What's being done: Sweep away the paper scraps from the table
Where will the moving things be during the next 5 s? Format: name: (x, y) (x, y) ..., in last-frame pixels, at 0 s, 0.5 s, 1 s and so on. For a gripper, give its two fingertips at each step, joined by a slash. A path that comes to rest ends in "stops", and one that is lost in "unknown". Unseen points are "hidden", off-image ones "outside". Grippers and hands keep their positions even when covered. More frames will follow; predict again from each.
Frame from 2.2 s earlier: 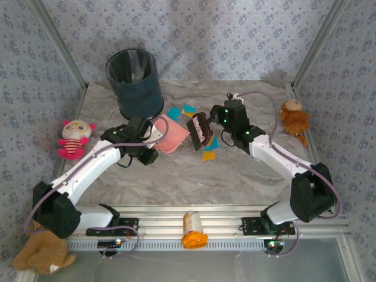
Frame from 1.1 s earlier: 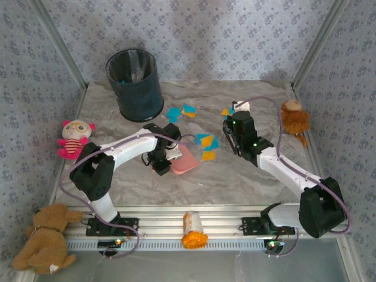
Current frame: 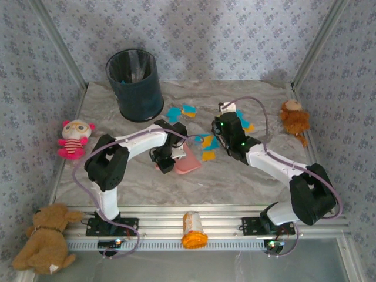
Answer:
brown hand brush: (224, 136) (216, 136) (212, 136) (215, 137) (219, 139) (215, 142) (210, 145) (206, 147) (205, 147) (205, 147) (202, 148)
orange paper scrap: (209, 156) (208, 156) (206, 157) (202, 159) (199, 161) (198, 161) (197, 161) (196, 161) (193, 161) (190, 161) (190, 161)
orange paper scrap: (207, 141) (199, 145) (194, 148) (193, 152) (192, 156) (192, 157) (192, 157) (191, 158) (189, 158) stops
blue paper scrap: (211, 144) (205, 147) (200, 150) (197, 157) (194, 163) (194, 164) (193, 164) (192, 164) (190, 164) stops
blue paper scrap: (201, 139) (195, 142) (192, 145) (193, 149) (194, 154) (194, 155) (194, 155) (193, 155) (191, 155) stops
robot's right gripper: (219, 117)/(224, 116) (211, 118)/(216, 118) (203, 119)/(208, 118) (202, 118)/(207, 117) (219, 117)/(224, 117) (216, 128)/(221, 128) (210, 128)/(216, 128) (205, 127)/(210, 128) (204, 127)/(209, 127) (208, 127)/(213, 127) (201, 127)/(206, 127)

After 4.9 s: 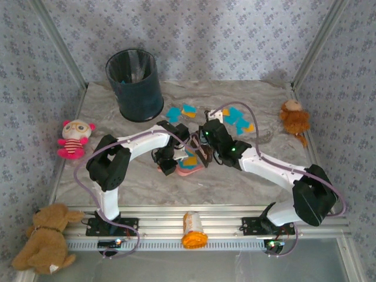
pink dustpan: (186, 161) (186, 161) (186, 160) (188, 152) (190, 128) (184, 100) (172, 77) (160, 63) (150, 57) (146, 50) (145, 49)
brown hand brush: (203, 147) (199, 148) (204, 146) (227, 142) (234, 147) stops
orange paper scrap: (190, 161) (189, 162) (189, 162) (193, 152) (195, 129) (182, 105) (169, 81) (158, 68) (147, 63) (142, 57) hidden
orange paper scrap: (187, 159) (186, 159) (187, 158) (190, 149) (192, 125) (182, 97) (169, 73) (157, 61) (146, 57) (142, 54) hidden
blue paper scrap: (187, 163) (186, 164) (187, 163) (190, 155) (192, 133) (184, 106) (174, 81) (163, 66) (152, 58) (145, 50) hidden
blue paper scrap: (189, 156) (187, 156) (187, 156) (192, 148) (191, 124) (185, 99) (174, 75) (162, 62) (151, 55) (145, 48) hidden
robot's left gripper: (164, 170)/(166, 174) (164, 170)/(166, 174) (164, 169)/(167, 173) (167, 162)/(170, 165) (172, 145)/(176, 148) (170, 122)/(174, 124) (164, 101)/(168, 102) (157, 89)/(161, 88) (152, 82)/(155, 79) (152, 74)/(154, 71) (152, 66)/(154, 62)
robot's right gripper: (202, 127)/(208, 127) (199, 127)/(204, 127) (208, 125)/(213, 125) (233, 123)/(239, 124) (240, 127)/(246, 128) (240, 127)/(245, 128) stops

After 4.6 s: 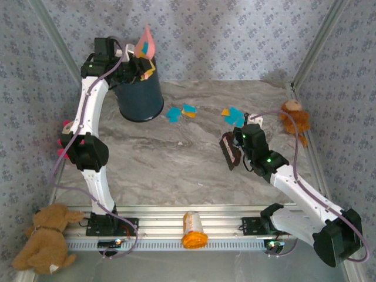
pink dustpan: (145, 48) (145, 49) (145, 50) (144, 49) (140, 45) (140, 49) (148, 66) (155, 84) (165, 103) (177, 123) (188, 143)
brown hand brush: (232, 149) (232, 149) (232, 149) (232, 149) (232, 149) (232, 148) (230, 144) (228, 139) (228, 130) (230, 118) (231, 106)
robot's left gripper: (152, 72)/(154, 69) (153, 66)/(154, 62) (154, 67)/(155, 62) (154, 68)/(154, 63) (153, 61)/(151, 56) (151, 59)/(149, 54) (150, 62)/(150, 57) (157, 99)/(161, 97) (159, 138)/(163, 140) (164, 150)/(167, 153) (169, 158)/(172, 162)
robot's right gripper: (238, 128)/(243, 129) (238, 128)/(243, 129) (238, 128)/(243, 129) (238, 128)/(243, 129) (237, 129)/(243, 129) (237, 129)/(242, 130) (235, 128)/(240, 129) (237, 123)/(241, 124) (240, 101)/(244, 103) (242, 84)/(245, 87) (247, 90)/(250, 94)

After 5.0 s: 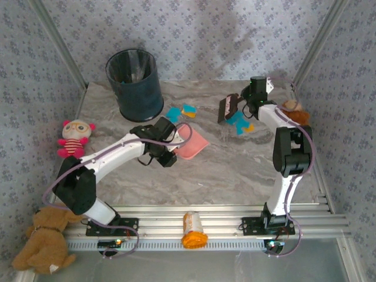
pink dustpan: (188, 143) (188, 147) (189, 152) (189, 155) (189, 156) (189, 157) (188, 157) (188, 156) stops
brown hand brush: (231, 106) (231, 113) (230, 120) (251, 116) (267, 120) (262, 119) (253, 120) (241, 123) (227, 127) (218, 129) (218, 132)
orange paper scrap: hidden hidden hidden (233, 125) (233, 125) (233, 125) (230, 125) (222, 130) (210, 139) (201, 142) (199, 144)
orange paper scrap: (249, 127) (250, 129) (250, 130) (252, 129) (252, 129) (252, 129) (248, 131) (239, 136) (228, 142) (219, 146) (214, 150)
blue paper scrap: (234, 118) hidden hidden (234, 118) (234, 118) (234, 118) (232, 118) (223, 123) (211, 131) (203, 136) (200, 140)
blue paper scrap: (243, 123) (243, 124) (243, 125) (244, 126) (244, 126) (244, 126) (241, 127) (231, 133) (220, 140) (209, 145) (207, 146)
small blue paper scrap: (239, 131) (240, 132) (240, 133) (240, 133) (240, 133) (240, 133) (238, 135) (230, 142) (221, 151) (218, 156) (217, 158)
robot's right gripper: (247, 90)/(250, 94) (254, 105)/(257, 109) (245, 101)/(249, 103) (262, 96)/(267, 97) (271, 98)/(276, 98) (261, 97)/(266, 98) (247, 98)/(252, 97) (233, 105)/(238, 103) (222, 111)/(227, 110) (215, 114)/(219, 113) (213, 117)/(217, 116)

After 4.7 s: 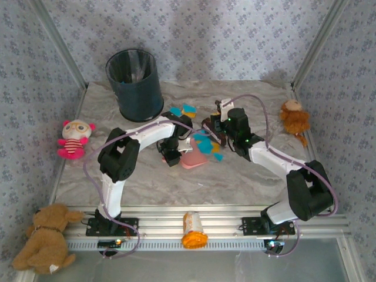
pink dustpan: (189, 154) (189, 154) (189, 153) (189, 153) (189, 153) (189, 153) (186, 151) (184, 147) (184, 149) (186, 154) (187, 157)
brown hand brush: (216, 130) (220, 134) (225, 138) (221, 140) (211, 141) (210, 140) (214, 142) (216, 147) (224, 146) (226, 150) (221, 150)
orange paper scrap: (199, 143) (199, 144) (200, 146) hidden hidden hidden (188, 150) (186, 147) (186, 147) (189, 152) (189, 156)
orange paper scrap: (215, 147) (213, 151) (212, 155) hidden hidden hidden hidden (198, 145) stops
blue paper scrap: (201, 137) (200, 142) (199, 148) (196, 152) (190, 156) (188, 157) (186, 154) (184, 153) (183, 155) (186, 160) (187, 164)
blue paper scrap: (205, 146) (208, 146) (210, 145) (207, 147) (200, 152) (198, 152) (198, 150) (197, 152) (199, 153) (202, 154) (202, 154)
robot's right gripper: (213, 115)/(218, 114) (216, 118)/(221, 117) (223, 117)/(228, 117) (221, 122)/(226, 121) (211, 120)/(216, 120) (211, 119)/(216, 118) (218, 119)/(223, 119) (219, 124)/(223, 124) (227, 123)/(232, 123) (237, 134)/(242, 134) (224, 127)/(229, 128)

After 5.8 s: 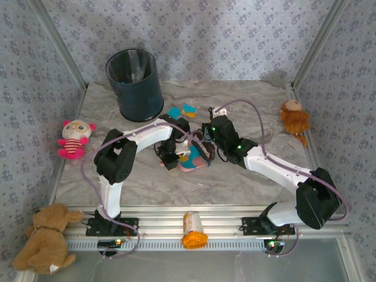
pink dustpan: (188, 157) (189, 157) (190, 158) (192, 158) (192, 159) (192, 159) (192, 158) (192, 152) (189, 137) (186, 116) (183, 100)
brown hand brush: (204, 146) (203, 142) (211, 145) (218, 147) (215, 147) (209, 146) (208, 144) (218, 140) (233, 142) (234, 145) (235, 147)
orange paper scrap: (184, 158) (184, 159) (186, 159) (187, 159) (187, 160) (186, 161) (186, 160) (186, 154) (184, 140) (181, 121) (178, 106)
orange paper scrap: (192, 145) (190, 146) (192, 147) (194, 148) (193, 149) (191, 150) hidden hidden hidden hidden (174, 97)
blue paper scrap: (187, 163) (189, 163) (190, 164) (191, 165) (192, 165) (192, 165) (192, 164) (193, 158) (191, 142) (188, 121) (186, 104)
blue paper scrap: (194, 152) (193, 153) (197, 154) (200, 155) (200, 155) (198, 155) (198, 154) (198, 148) (194, 131) (187, 110) (182, 92)
small blue paper scrap: (207, 162) (209, 162) (210, 162) (211, 162) (209, 161) (206, 161) (205, 160) (206, 151) (207, 143) (205, 145) (203, 147)
robot's left gripper: (167, 166)/(169, 169) (168, 166)/(170, 169) (169, 165)/(171, 169) (169, 166)/(171, 169) (171, 168)/(173, 171) (170, 168)/(172, 171) (172, 166)/(174, 170) (171, 162)/(173, 166) (173, 150)/(176, 153) (176, 137)/(179, 139) (167, 117)/(171, 118)
robot's right gripper: (205, 124)/(210, 124) (206, 120)/(211, 120) (218, 118)/(223, 118) (228, 127)/(233, 128) (216, 125)/(221, 126) (210, 125)/(215, 125) (209, 123)/(214, 123) (224, 118)/(229, 118) (244, 123)/(249, 124) (244, 125)/(249, 126) (241, 125)/(247, 126)

